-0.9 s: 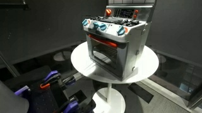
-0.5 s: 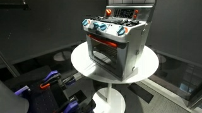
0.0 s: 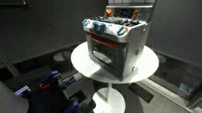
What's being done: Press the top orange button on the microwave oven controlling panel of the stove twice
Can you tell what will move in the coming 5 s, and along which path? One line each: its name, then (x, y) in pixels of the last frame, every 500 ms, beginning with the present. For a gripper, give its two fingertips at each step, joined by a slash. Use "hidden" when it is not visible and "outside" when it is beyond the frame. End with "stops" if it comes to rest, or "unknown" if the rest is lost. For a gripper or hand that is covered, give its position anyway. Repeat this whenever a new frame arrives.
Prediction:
black robot gripper: outside outside (124, 4)/(138, 4) (129, 7)/(142, 8) (134, 10)/(146, 10) (135, 10)/(148, 11) (136, 10)/(148, 11) (135, 11)/(147, 11) (134, 11)/(146, 12) stops

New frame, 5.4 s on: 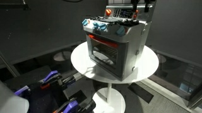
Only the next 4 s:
black robot gripper: (134, 12)/(146, 12) (135, 13)/(147, 13) (133, 11)/(145, 11) (123, 5)/(138, 5) outside outside outside outside outside

